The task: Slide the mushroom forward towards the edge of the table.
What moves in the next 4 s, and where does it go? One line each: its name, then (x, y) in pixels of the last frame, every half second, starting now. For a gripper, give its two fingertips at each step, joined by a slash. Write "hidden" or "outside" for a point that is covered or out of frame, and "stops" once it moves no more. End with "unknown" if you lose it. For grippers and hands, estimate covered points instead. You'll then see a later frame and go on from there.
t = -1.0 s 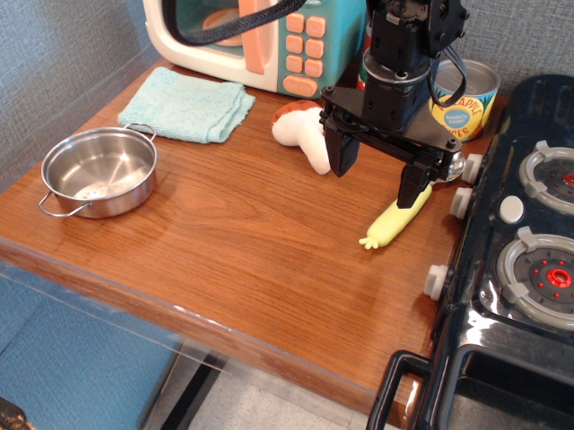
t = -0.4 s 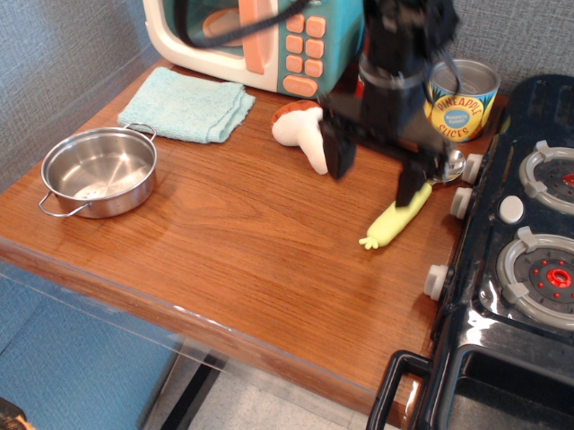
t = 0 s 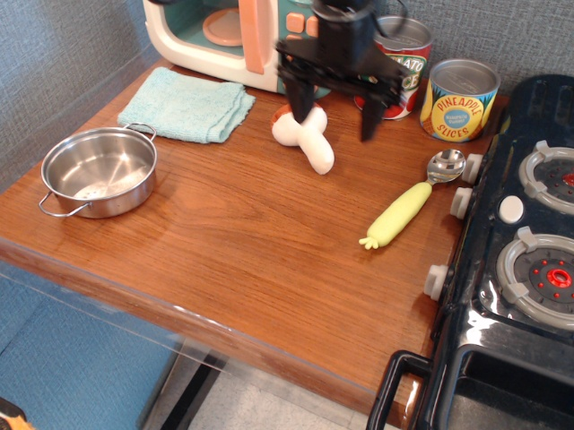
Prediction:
white plush mushroom with brown cap: (303, 133) (303, 133) (303, 133) (301, 127) (292, 121) (271, 209) (257, 254) (272, 260) (271, 260)
black robot gripper: (300, 122)/(366, 141) (261, 106)/(322, 117) (266, 119)/(324, 126) (273, 127)/(322, 131) (269, 119)/(310, 125) (250, 198)/(292, 214) (231, 240)/(283, 262) (230, 220)/(297, 245) (224, 207)/(292, 231)

